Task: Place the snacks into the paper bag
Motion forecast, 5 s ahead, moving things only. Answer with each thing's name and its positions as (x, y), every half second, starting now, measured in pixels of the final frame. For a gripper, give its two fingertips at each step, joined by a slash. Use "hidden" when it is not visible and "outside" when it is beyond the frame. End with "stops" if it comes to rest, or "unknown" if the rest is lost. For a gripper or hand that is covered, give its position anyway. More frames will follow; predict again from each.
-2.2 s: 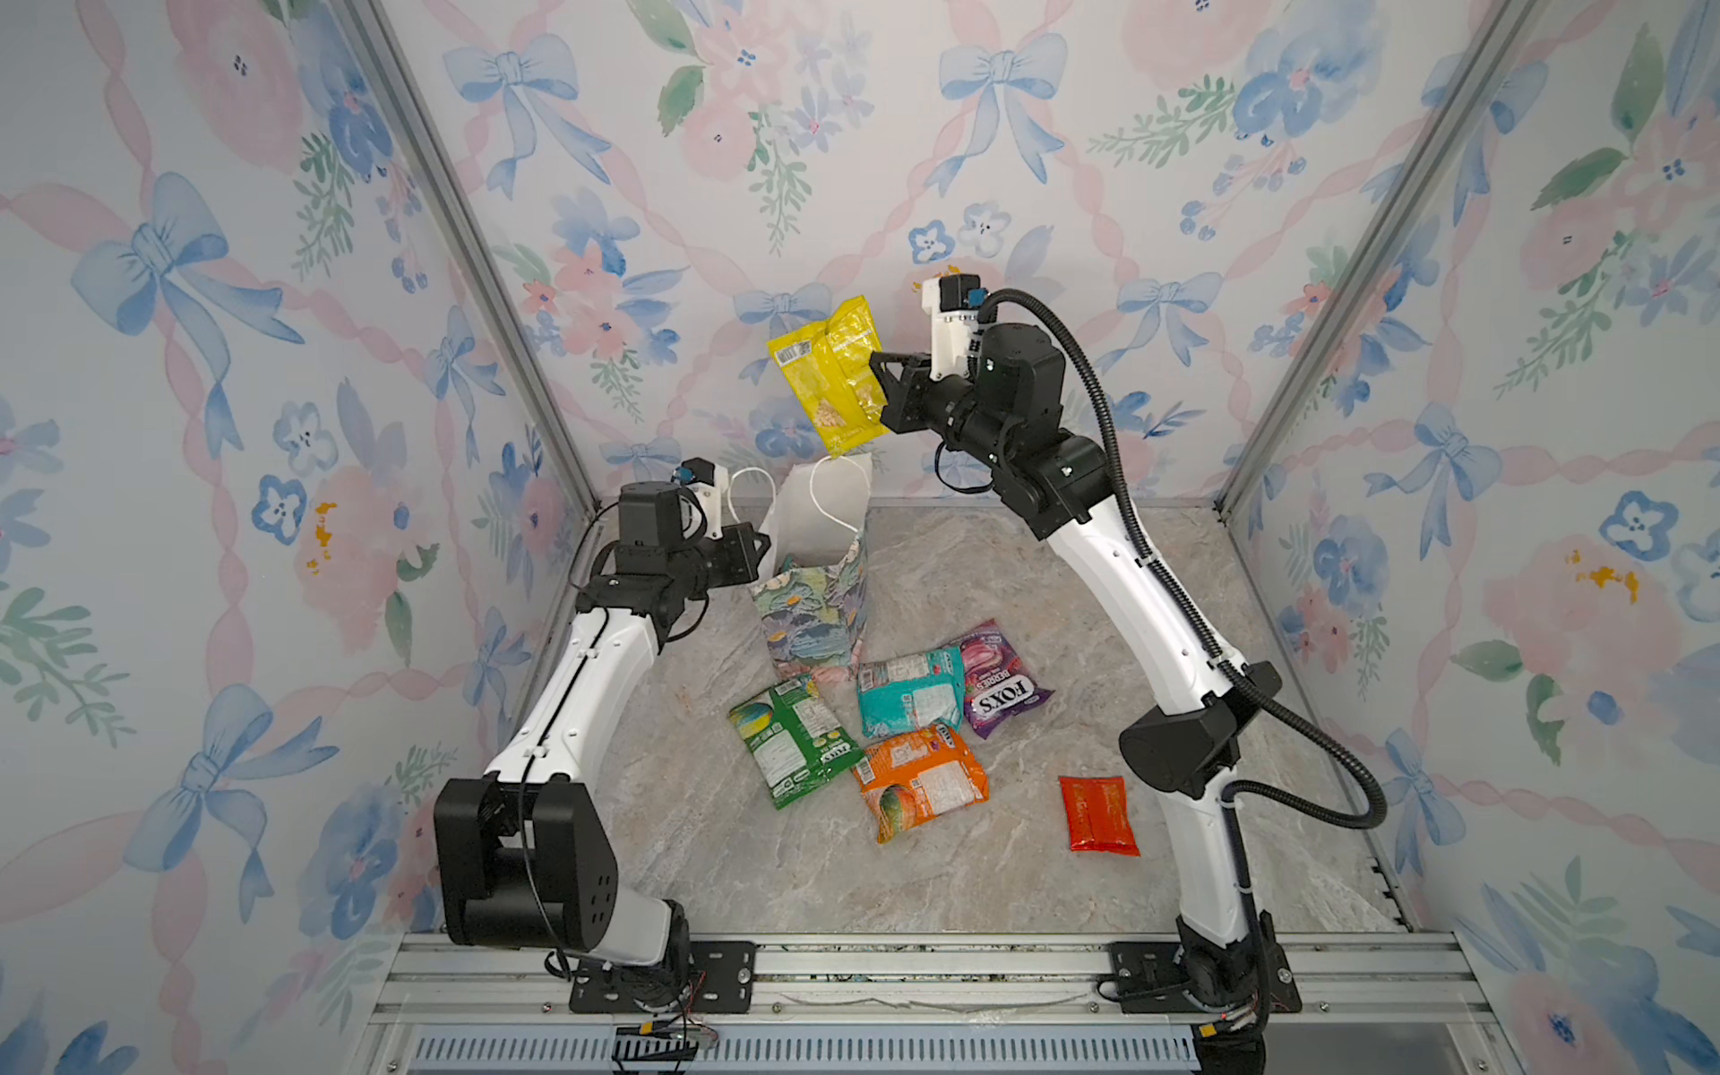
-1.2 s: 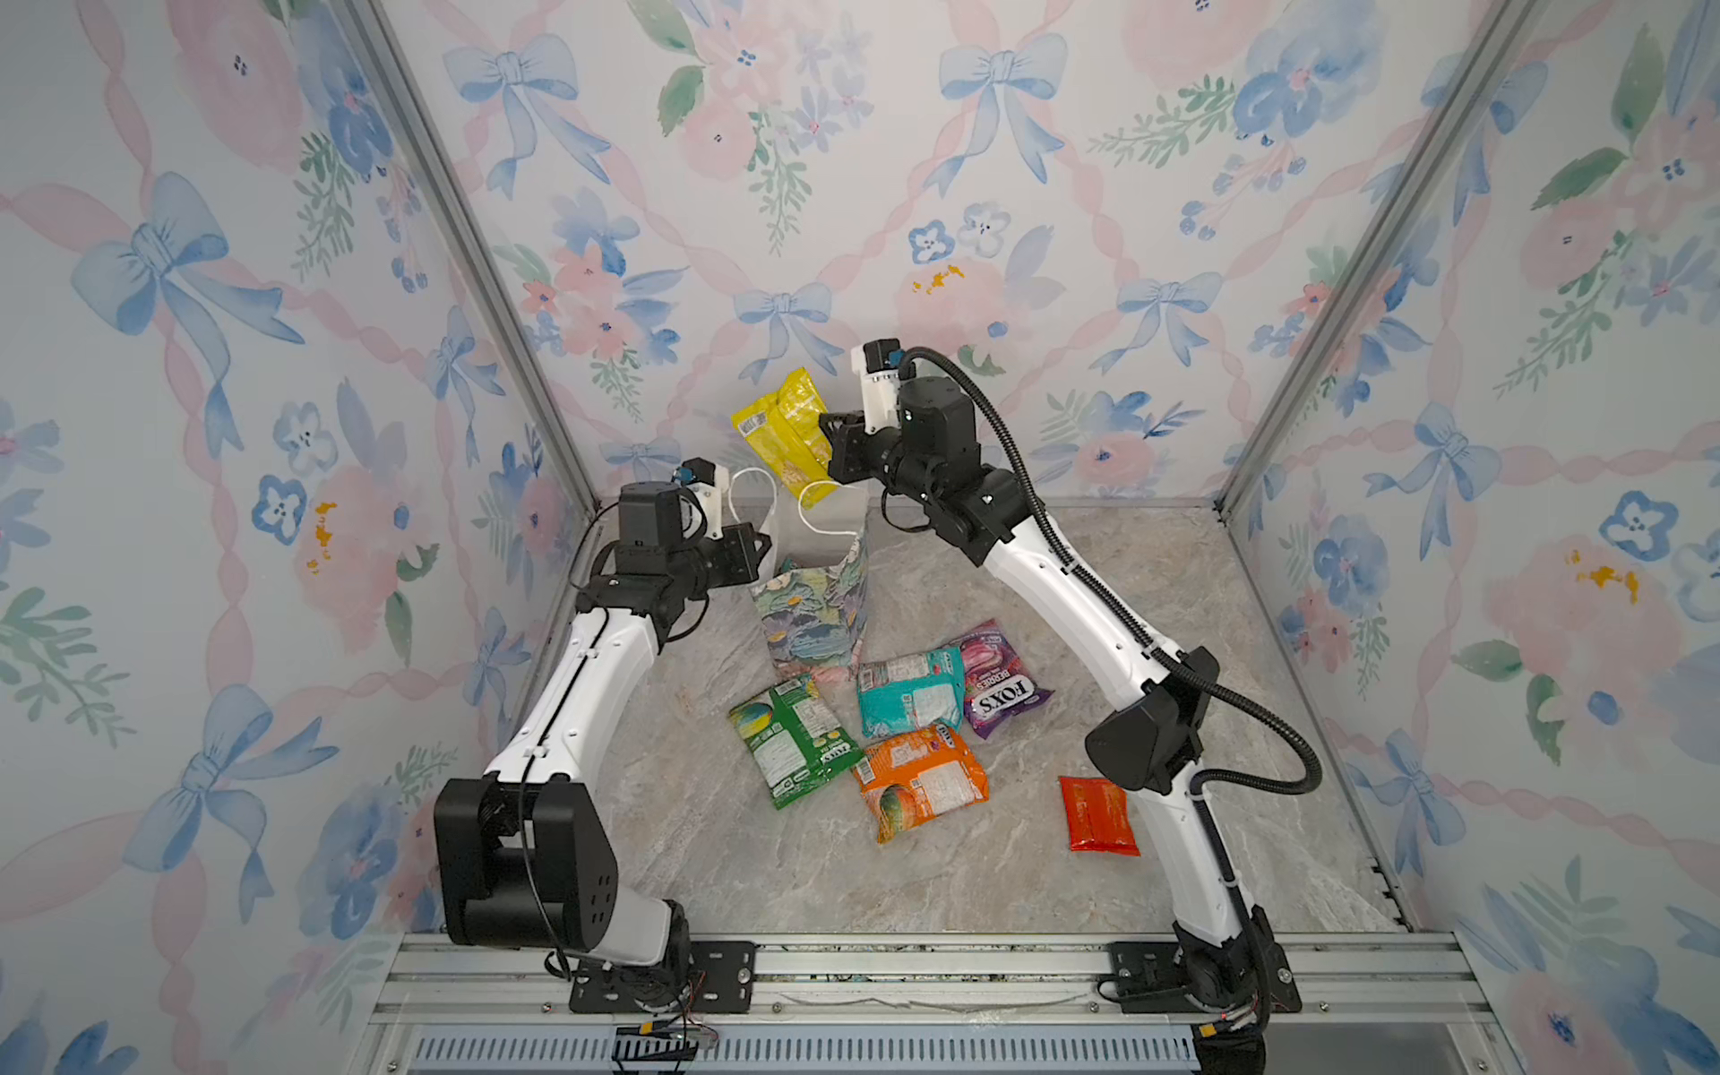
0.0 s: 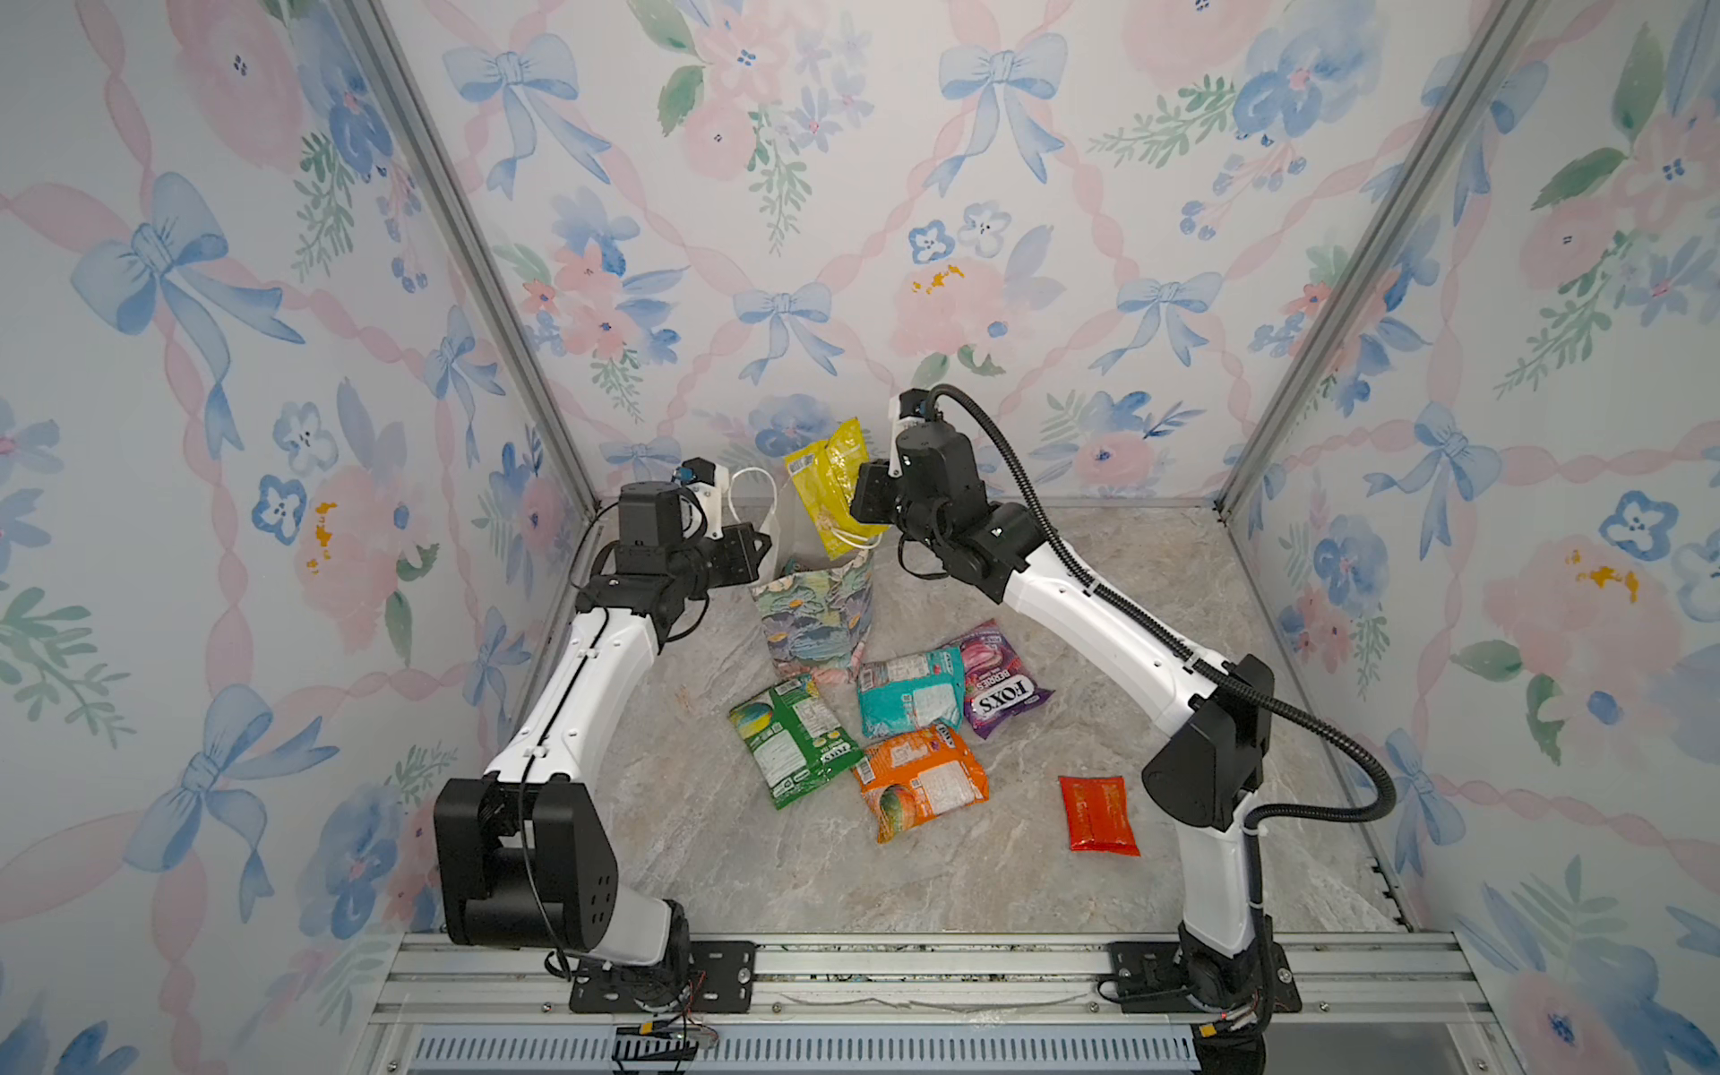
yellow snack packet: (836, 489) (811, 485) (799, 491) (804, 506) (815, 500) (817, 500) (817, 494) (809, 492) (782, 438) (801, 433) (810, 477)
robot's right gripper: (860, 470)/(862, 470) (838, 461)/(840, 462) (826, 471)/(828, 472) (825, 491)/(840, 496) (830, 453)/(872, 463) (837, 462)/(878, 462) (832, 481)/(857, 479) (834, 478)/(836, 478) (820, 436)/(822, 436) (829, 433)/(830, 433) (831, 477)/(832, 477)

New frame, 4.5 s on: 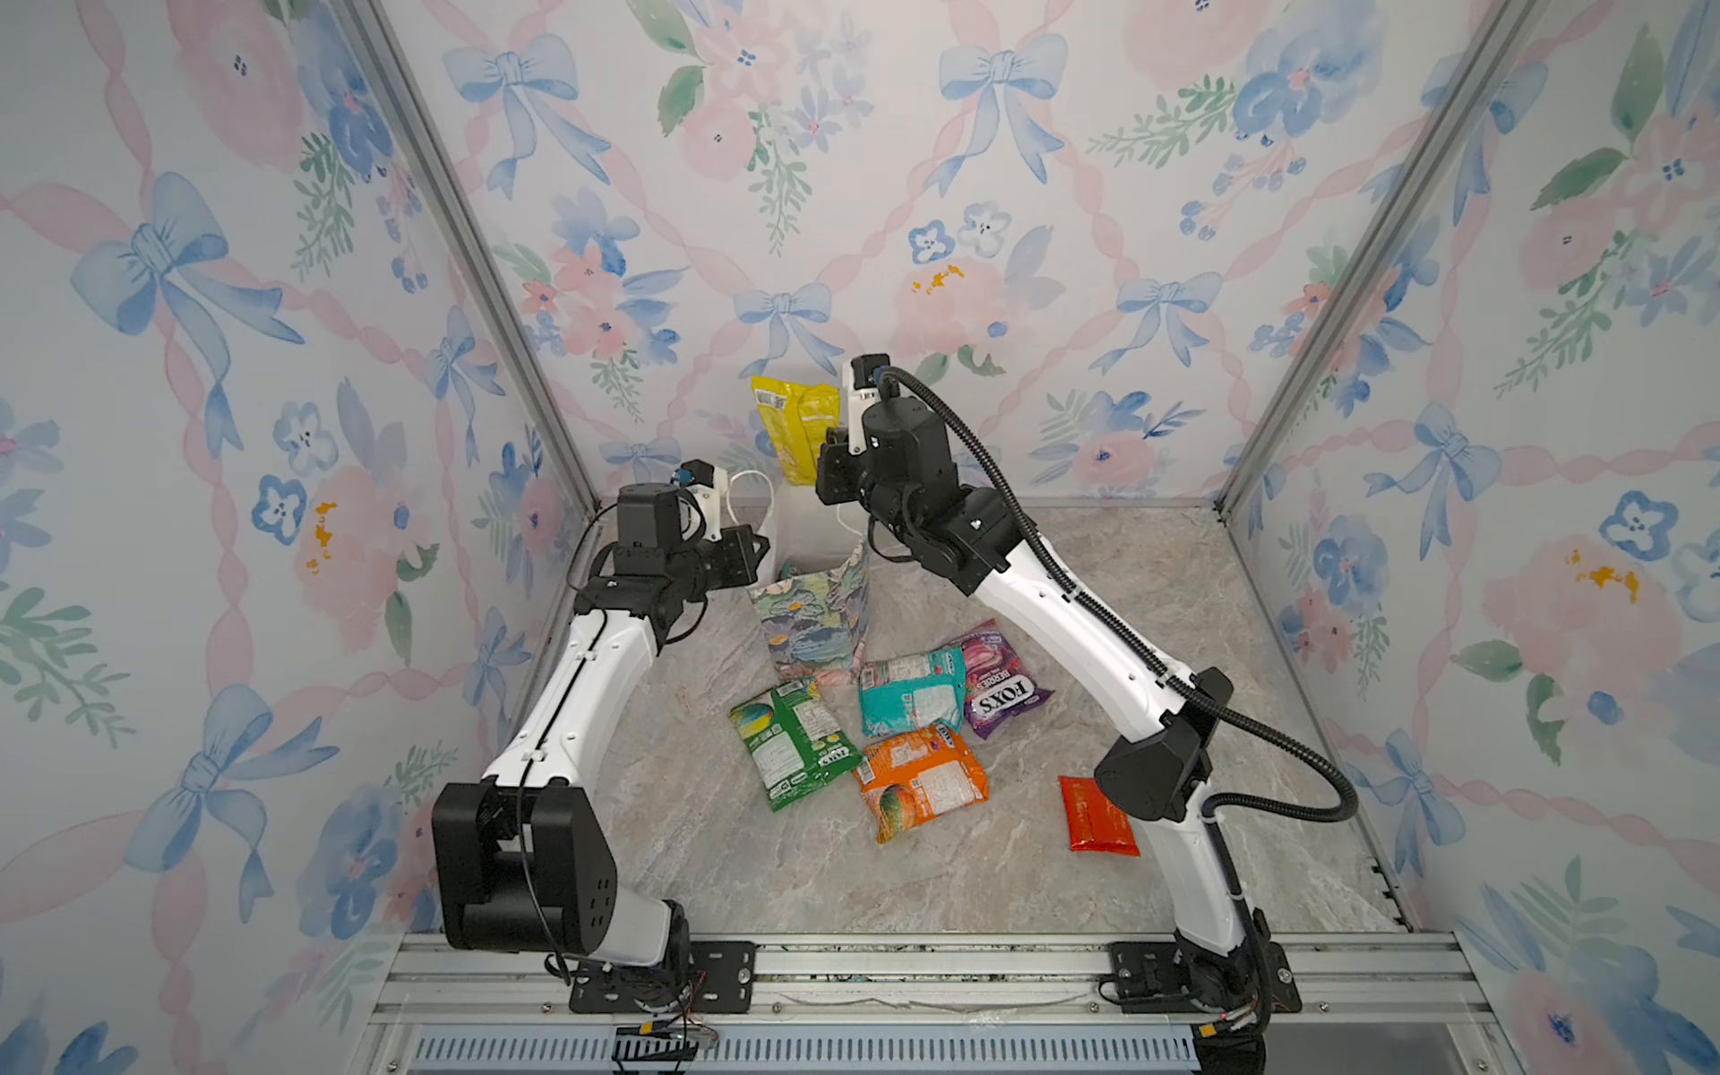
yellow snack packet: (801, 433) (810, 477) (825, 486) (834, 497) (827, 495) (826, 497) (825, 497) (823, 497) (810, 491) (805, 498) (801, 474)
robot's right gripper: (829, 433)/(830, 433) (831, 477)/(832, 477) (852, 478)/(854, 478) (857, 485)/(858, 485) (844, 475)/(880, 487) (847, 445)/(886, 450) (831, 449)/(869, 446) (826, 457)/(850, 452) (817, 453)/(818, 453) (812, 462)/(813, 462) (814, 440)/(815, 440)

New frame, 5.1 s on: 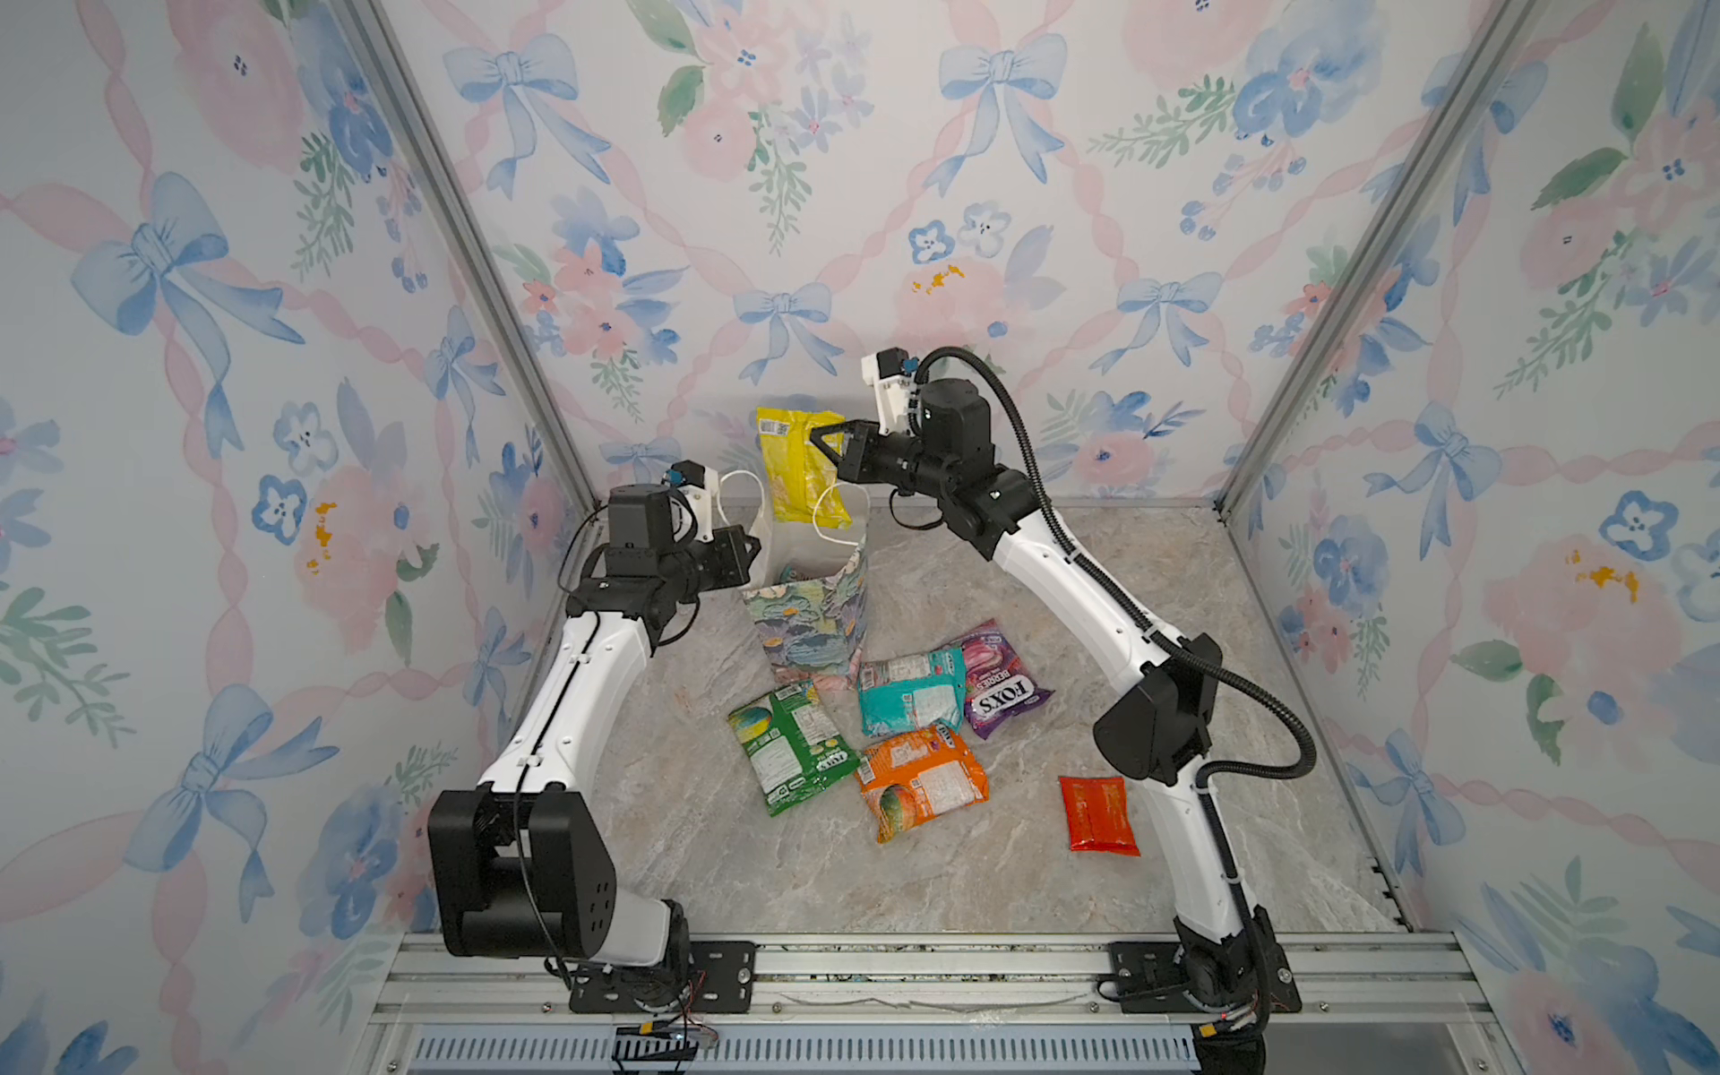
yellow snack packet: (801, 468) (801, 513) (814, 524) (819, 573) stops
purple Fox's candy packet: (994, 677) (994, 677) (994, 677) (994, 677) (994, 677) (994, 677) (994, 677) (994, 677) (989, 672) (1007, 638) (987, 576)
robot's right gripper: (814, 433)/(816, 433) (815, 475)/(817, 475) (808, 472)/(829, 473) (835, 437)/(882, 441) (962, 543)/(1016, 552) (1011, 716)/(1053, 737) (997, 702)/(1026, 726) (995, 693)/(1019, 720) (1005, 689)/(1014, 701) (1023, 627)/(1024, 628) (1013, 556)/(1014, 557)

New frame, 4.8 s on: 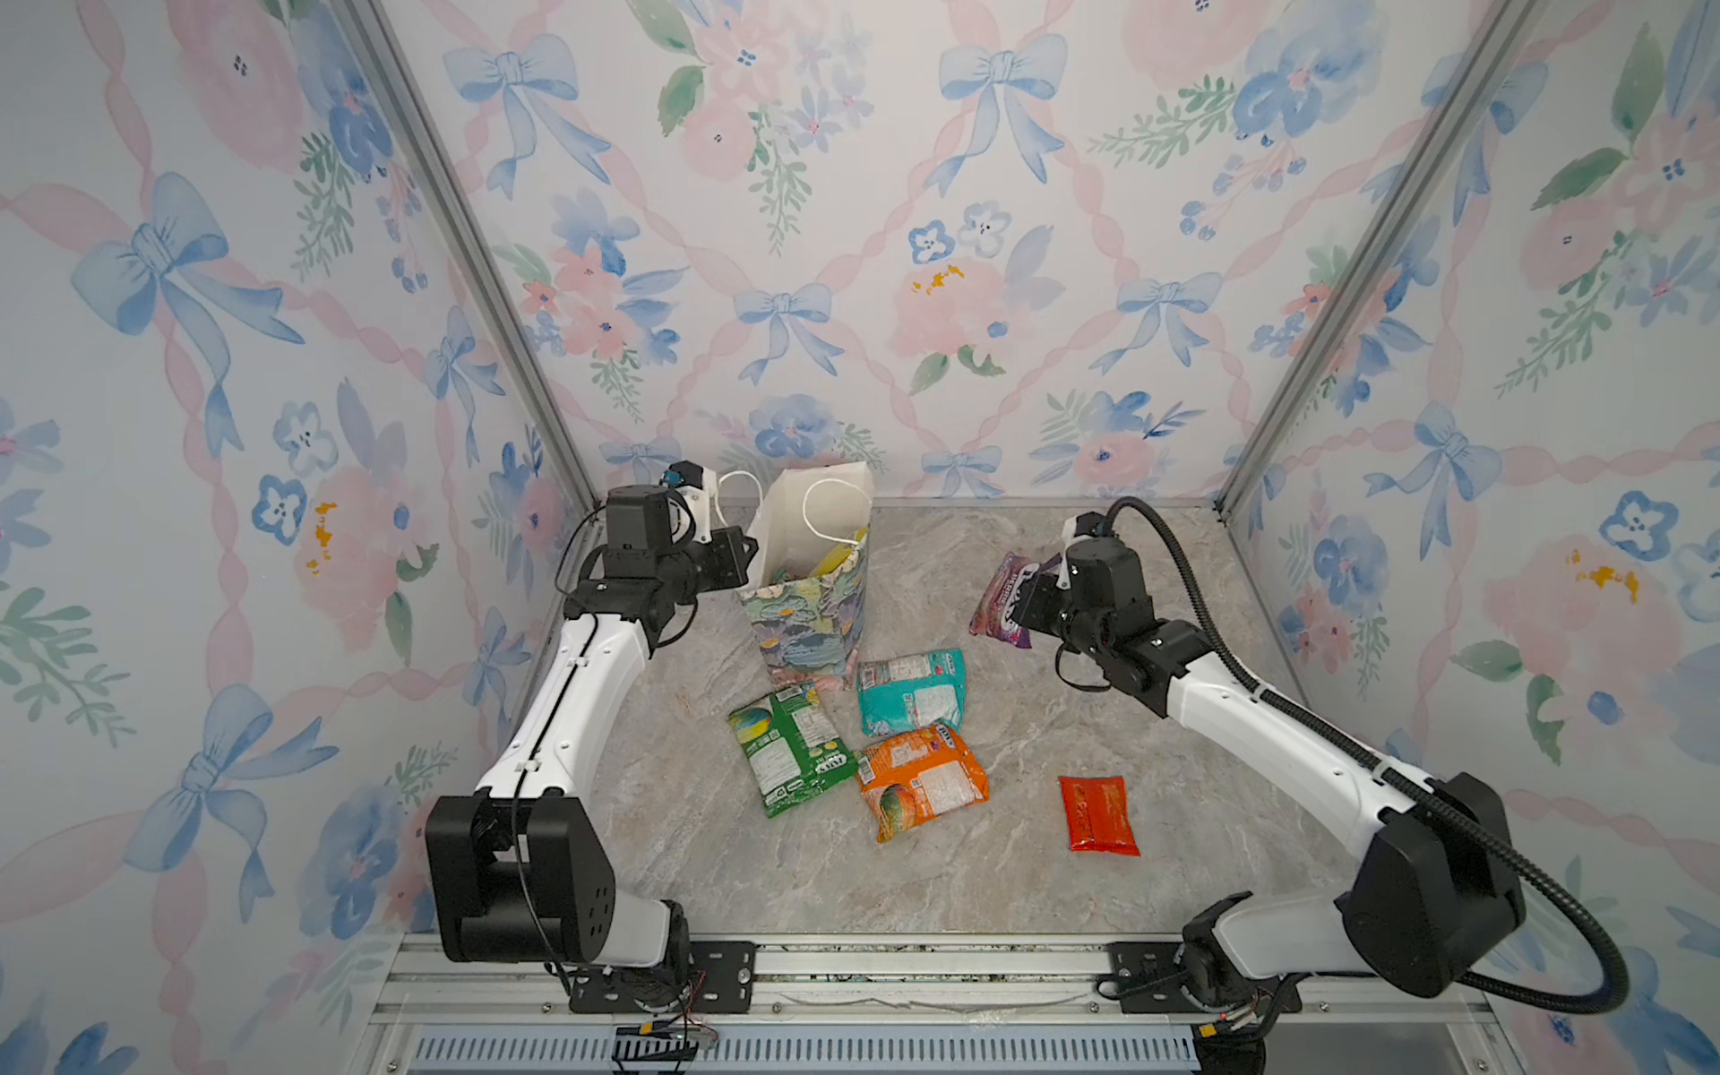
purple Fox's candy packet: (1008, 602) (957, 537) (869, 525) (833, 513) (824, 497) (836, 488) (818, 497) (813, 512) (811, 523) (822, 521) (824, 535)
robot's right gripper: (1024, 586)/(1026, 586) (974, 525)/(975, 525) (880, 510)/(882, 509) (805, 496)/(807, 495) (829, 480)/(831, 480) (854, 473)/(856, 472) (818, 492)/(820, 491) (812, 510)/(813, 509) (836, 498)/(838, 497) (852, 492)/(854, 491) (845, 507)/(860, 498)

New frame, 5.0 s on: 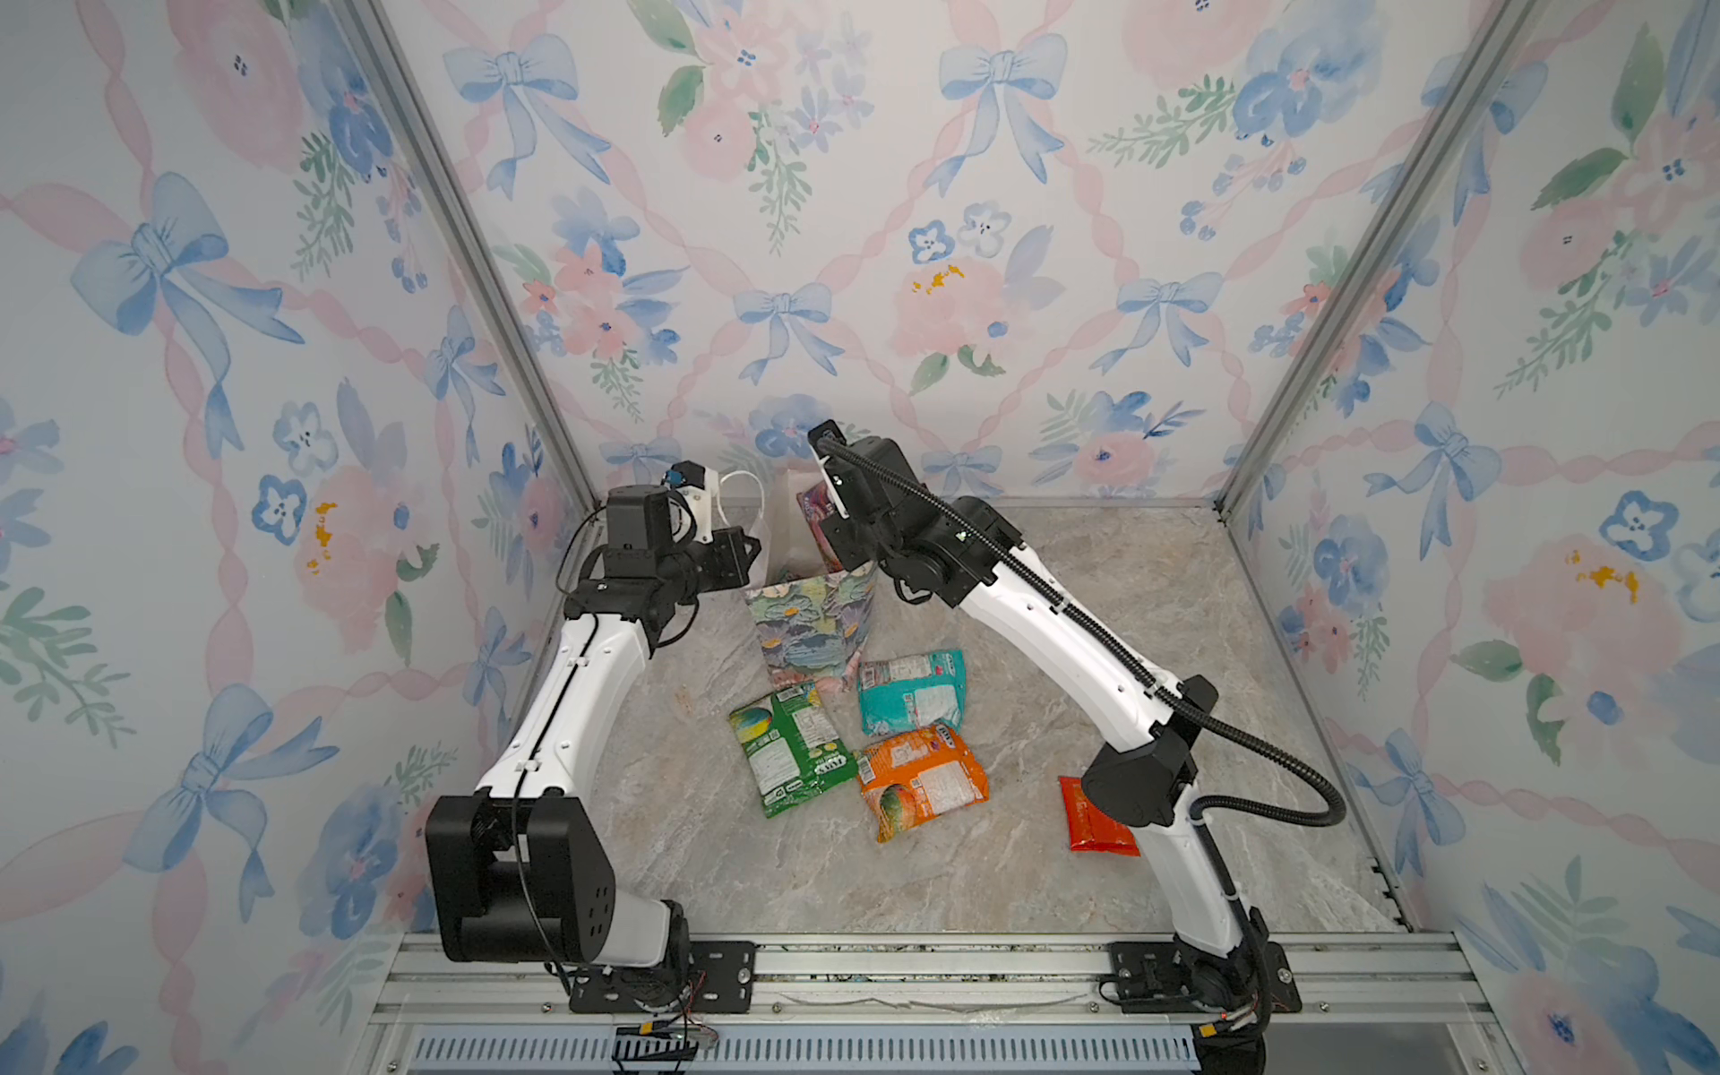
purple Fox's candy packet: (825, 532) (810, 568) (804, 580) stops
orange snack packet: (922, 779) (922, 779) (922, 779) (922, 779) (922, 779) (918, 779) (920, 765) (929, 734) (925, 677) (890, 622) (825, 579)
robot's right gripper: (849, 505)/(858, 499) (810, 516)/(870, 486) (912, 553)/(975, 541) (964, 706)/(1015, 710) (954, 755)/(995, 759) (944, 777)/(987, 779) (956, 778)/(962, 778) (948, 733)/(949, 733) (934, 667)/(935, 667) (899, 603)/(900, 603) (823, 561)/(824, 560)

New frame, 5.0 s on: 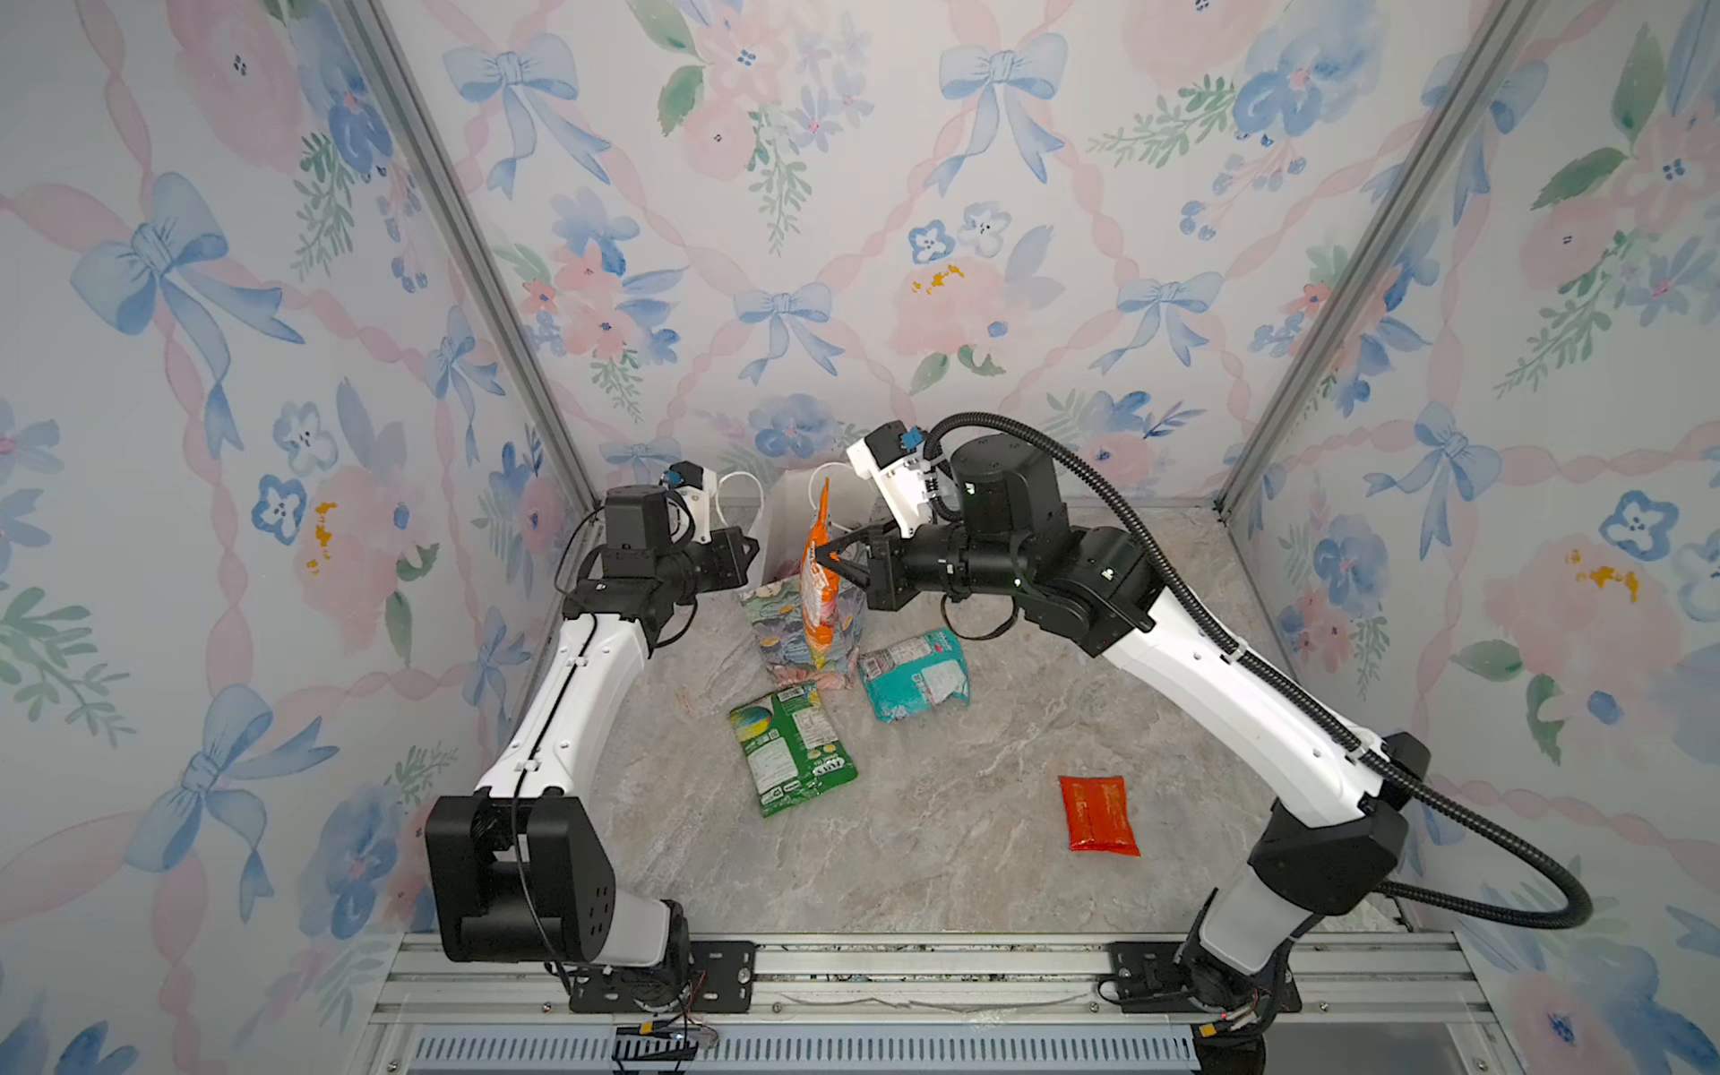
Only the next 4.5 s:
orange snack packet: (820, 575) (769, 524) (801, 505) (814, 478) (815, 479) (809, 542) (807, 570) stops
robot's right gripper: (818, 556)/(819, 555) (769, 497)/(771, 496) (797, 467)/(798, 467) (802, 442)/(803, 441) (808, 444)/(809, 444) (779, 499)/(795, 493) (795, 495)/(844, 475) (906, 583)/(959, 563) (965, 655)/(1017, 658) (948, 672)/(991, 678)

